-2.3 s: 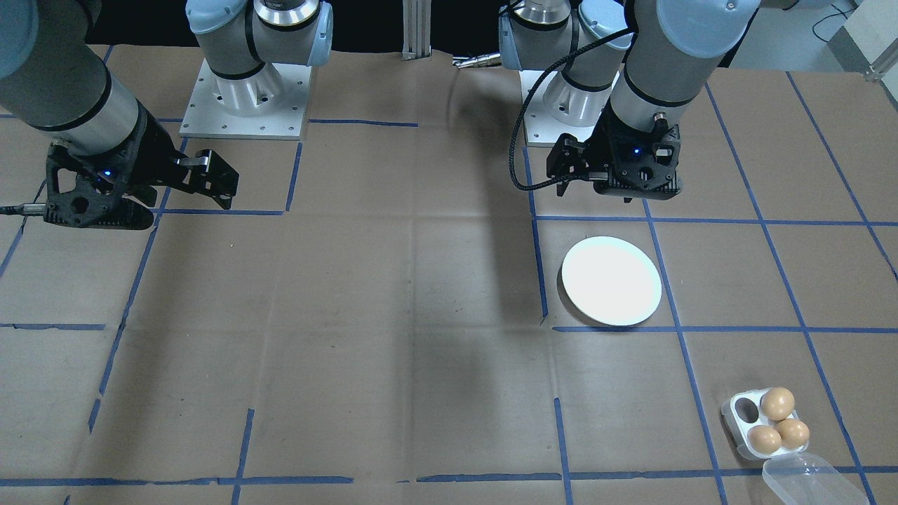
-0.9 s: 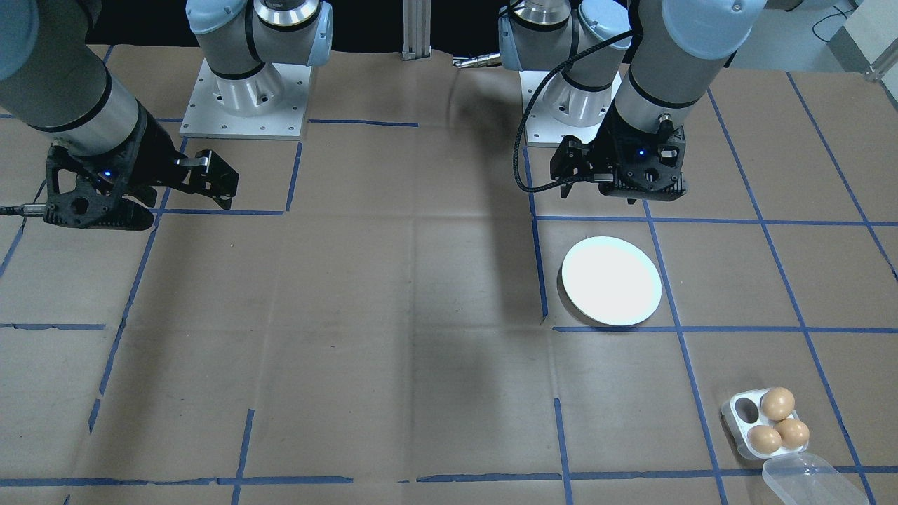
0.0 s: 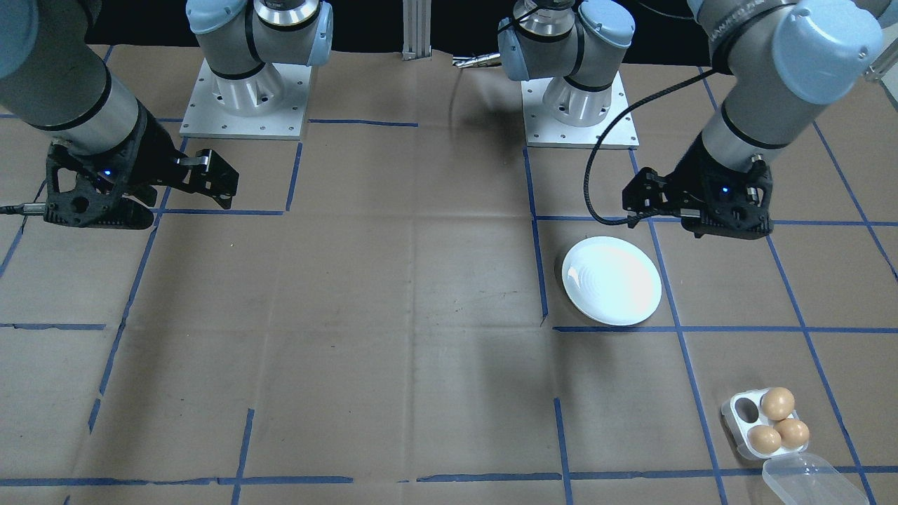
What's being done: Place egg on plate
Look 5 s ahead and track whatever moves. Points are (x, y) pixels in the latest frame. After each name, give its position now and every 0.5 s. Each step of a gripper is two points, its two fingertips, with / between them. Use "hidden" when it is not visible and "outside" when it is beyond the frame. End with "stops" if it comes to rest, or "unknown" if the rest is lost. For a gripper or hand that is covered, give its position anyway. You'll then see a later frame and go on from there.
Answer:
robot's left gripper: (695, 233)/(633, 224) (750, 288)/(689, 276) (801, 352)/(739, 334) (813, 394)/(756, 378) (808, 410)/(753, 393) (805, 407)/(756, 392) (805, 404)/(757, 390) (797, 400)/(761, 390) (801, 400)/(759, 389) (801, 403)/(759, 392) (802, 408)/(759, 396)

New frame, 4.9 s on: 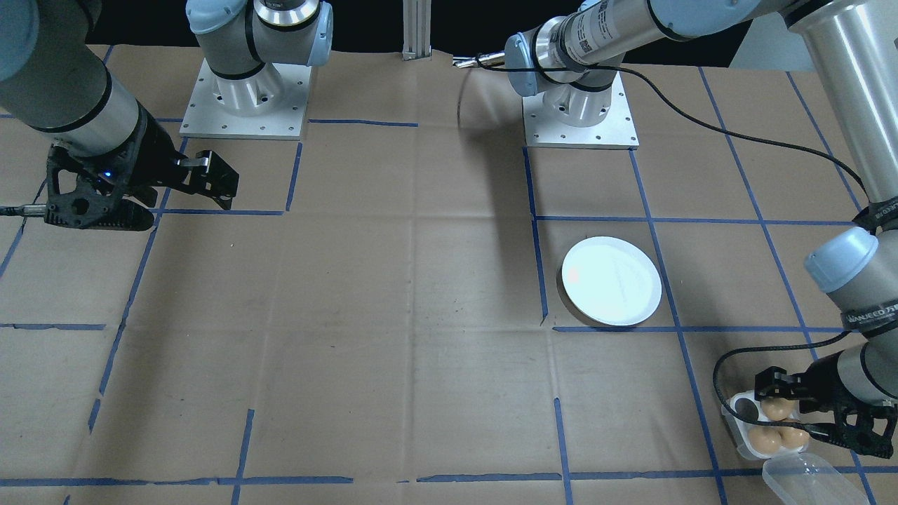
brown egg: (777, 408) (777, 408) (776, 409) (769, 399) (752, 372) (734, 345) (665, 296) (617, 267) (602, 259) (592, 254) (581, 264)
robot's left gripper: (802, 408)/(759, 396) (799, 408)/(760, 398) (786, 407)/(768, 403) (776, 405)/(775, 405) (779, 394)/(779, 394) (736, 341)/(732, 340) (657, 286)/(637, 279) (648, 274)/(606, 258) (674, 290)/(629, 273) (762, 358)/(715, 321) (818, 414)/(776, 364)

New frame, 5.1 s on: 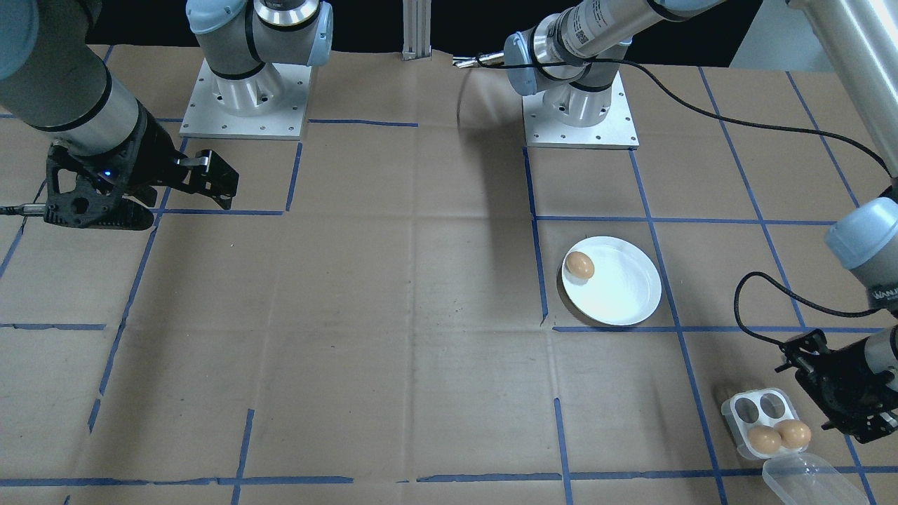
brown egg: (793, 433) (793, 433) (793, 433) (793, 433) (793, 433) (791, 432) (789, 431) (757, 389) (723, 344) (694, 321) (669, 313)
robot's left gripper: (822, 419)/(780, 368) (839, 457)/(796, 405) (824, 458)/(786, 409) (817, 455)/(781, 408) (808, 450)/(779, 412) (792, 433)/(788, 427) (793, 429)/(793, 429) (815, 418)/(815, 418) (740, 341)/(740, 341) (659, 296)/(643, 277) (647, 286)/(613, 251)

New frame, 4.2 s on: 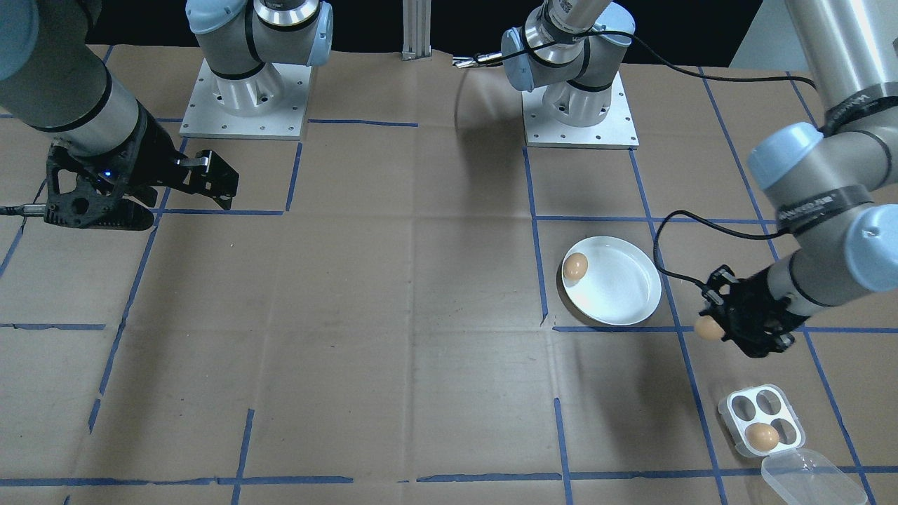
brown egg: (710, 327) (685, 318) (659, 309) (637, 302) stops
robot's left gripper: (698, 317)/(697, 315) (651, 292)/(623, 258) (652, 286)/(614, 255) (699, 312)/(650, 289) (769, 379)/(712, 358) (807, 424)/(748, 399) (806, 453)/(749, 423) (787, 448)/(738, 421) (787, 441)/(744, 417) (789, 443)/(744, 418) (792, 447)/(745, 422)

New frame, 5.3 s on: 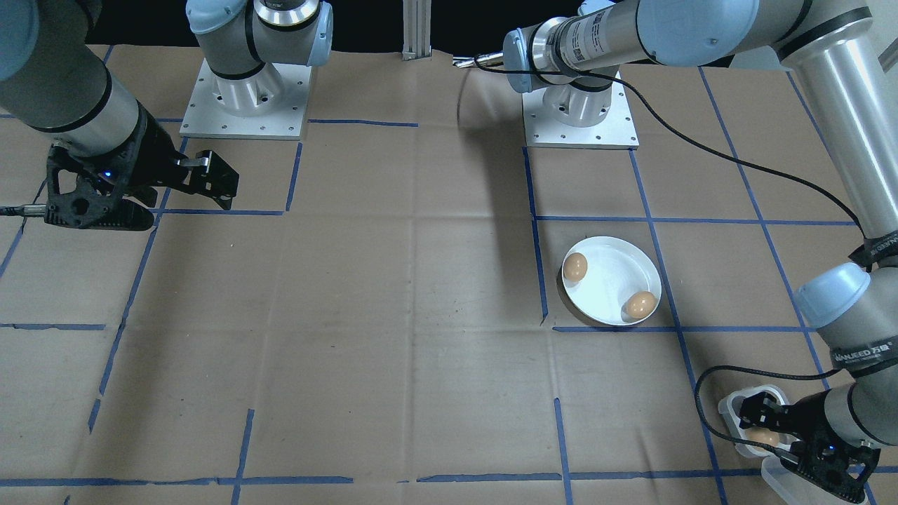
brown egg: (762, 436) (765, 436) (768, 435) (768, 428) (751, 369) (686, 316) (619, 264) (607, 283) (606, 298) (605, 309) (605, 309)
robot's left gripper: (791, 449)/(745, 424) (779, 447)/(749, 431) (762, 439)/(762, 439) (773, 436)/(773, 436) (752, 375)/(752, 375) (654, 285)/(653, 285) (627, 265)/(604, 260) (645, 274)/(598, 265) (667, 286)/(614, 277) (656, 249)/(594, 241) (624, 202)/(557, 197)

